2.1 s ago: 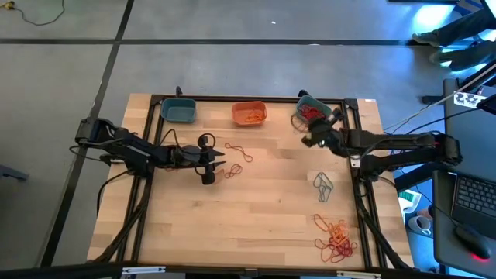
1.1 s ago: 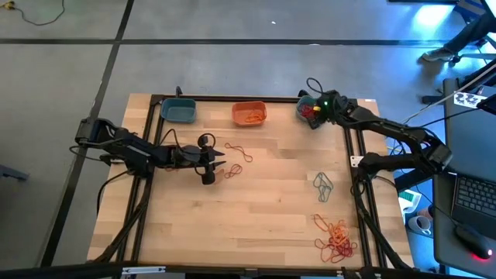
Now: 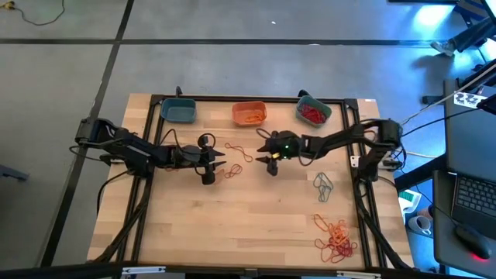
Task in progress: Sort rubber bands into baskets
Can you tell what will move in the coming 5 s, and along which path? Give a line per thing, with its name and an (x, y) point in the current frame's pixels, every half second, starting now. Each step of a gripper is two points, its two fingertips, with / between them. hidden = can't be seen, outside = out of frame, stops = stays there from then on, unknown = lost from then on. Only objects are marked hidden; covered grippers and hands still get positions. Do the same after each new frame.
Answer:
red rubber band: (239, 152) (239, 152) (239, 152) (244, 151) (263, 147) (299, 122) (308, 114) (310, 113) stops
robot's right gripper: (256, 159)/(257, 151) (248, 163)/(250, 155) (250, 161)/(250, 160) (258, 156)/(258, 156) (276, 145)/(276, 145) (309, 113)/(309, 113) (315, 107)/(315, 107) (302, 124)/(309, 117) (269, 155)/(270, 145) (250, 171)/(250, 160) (239, 172)/(240, 162)

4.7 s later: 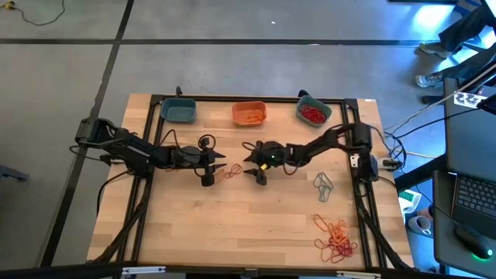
red rubber band: (233, 170) (231, 170) (228, 170) (229, 169) (242, 161) hidden hidden hidden (304, 113) (307, 113) hidden
robot's right gripper: (244, 172)/(244, 162) (235, 172)/(235, 162) (236, 168)/(236, 164) (238, 164)/(238, 164) (252, 157)/(252, 157) (268, 145)/(268, 145) (286, 117)/(286, 117) (306, 101)/(306, 101) (316, 110)/(316, 110) (299, 121)/(307, 113) (270, 154)/(272, 142)

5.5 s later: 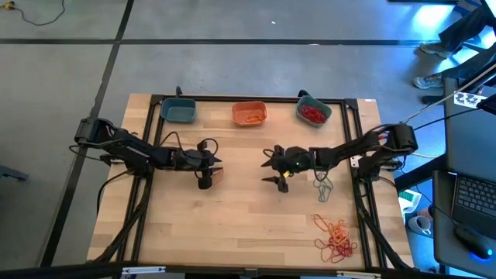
orange rubber band: (219, 176) (219, 176) (219, 176) (219, 176) (222, 177) (222, 176) hidden hidden (236, 118) (248, 109) (250, 113)
robot's left gripper: (221, 162)/(222, 168) (215, 171)/(215, 177) (210, 170)/(211, 176) (214, 173)/(215, 179) (219, 175)/(219, 175) (226, 172)/(226, 173) (227, 154)/(227, 154) (226, 133)/(226, 134) (232, 112)/(232, 112) (246, 101)/(246, 102) (242, 106)/(244, 112)
robot's right gripper: (262, 179)/(261, 167) (262, 179)/(261, 167) (261, 179)/(261, 167) (261, 177)/(261, 165) (261, 177)/(261, 165) (261, 177)/(261, 165) (261, 177)/(261, 165) (261, 162)/(264, 150) (263, 142)/(268, 131) stops

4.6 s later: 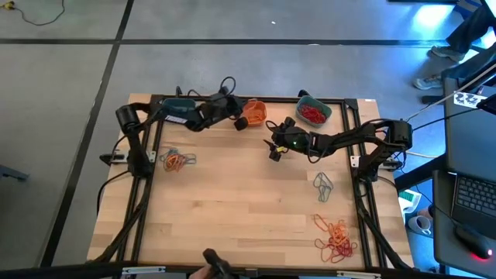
orange rubber band: (175, 162) (175, 162) (175, 162) hidden hidden hidden hidden hidden (238, 162) (243, 169) (247, 173)
orange rubber band: (174, 163) (174, 163) (174, 163) hidden hidden hidden hidden hidden (238, 163) (240, 170) (243, 176)
robot's left gripper: (247, 101)/(248, 103) (239, 108)/(242, 115) (211, 142)/(213, 149) (180, 158)/(183, 164) (172, 159)/(176, 164) (180, 161)/(180, 162) (203, 165)/(203, 166) (230, 164)/(230, 165) (241, 164)/(241, 165) (241, 166)/(242, 173) (230, 169)/(230, 176)
robot's right gripper: (264, 140)/(269, 129) (264, 141)/(268, 130) (263, 149)/(266, 138) (265, 160)/(268, 149) (265, 160)/(268, 149) (266, 159)/(269, 148) (266, 179)/(267, 167) (266, 179)/(267, 167) (264, 177)/(265, 165) (256, 177)/(257, 165) (253, 178)/(255, 167)

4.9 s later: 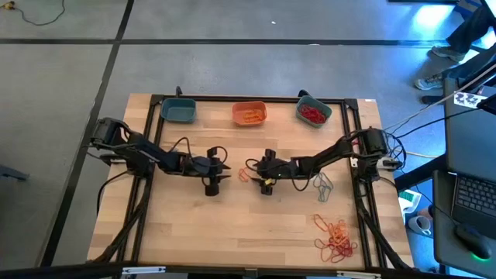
orange rubber band: (246, 174) (248, 172) hidden hidden (260, 113) (252, 116) stops
orange rubber band: (243, 176) (243, 176) (243, 176) (243, 176) (243, 176) (243, 176) (243, 176) (243, 176) (244, 173) (247, 166) (250, 158)
robot's right gripper: (252, 178)/(253, 166) (256, 170)/(256, 170) (272, 148)/(272, 148) (287, 126)/(287, 126) (265, 108)/(265, 108) (258, 108)/(262, 105) (251, 154)/(252, 146) (244, 181)/(244, 173) (244, 176)/(244, 175) (247, 167)/(247, 167) (249, 159)/(249, 158)

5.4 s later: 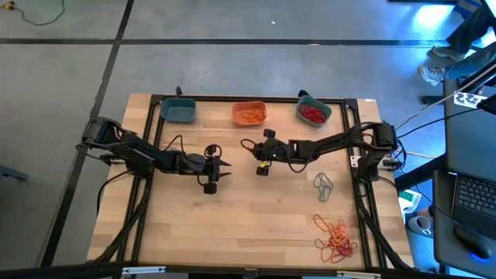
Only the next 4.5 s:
orange rubber band: (251, 152) (253, 139) (254, 126) (251, 118) stops
robot's left gripper: (231, 166)/(231, 173) (231, 166)/(231, 173) (231, 166)/(231, 173) (230, 166)/(230, 173) (211, 164)/(211, 171) (181, 155)/(183, 162) (177, 156)/(179, 162) (179, 161)/(180, 163) stops
robot's right gripper: (251, 150)/(251, 150) (251, 126)/(251, 125) (258, 112)/(258, 111) (256, 125)/(260, 117) (257, 162)/(258, 153) (260, 167)/(261, 158) stops

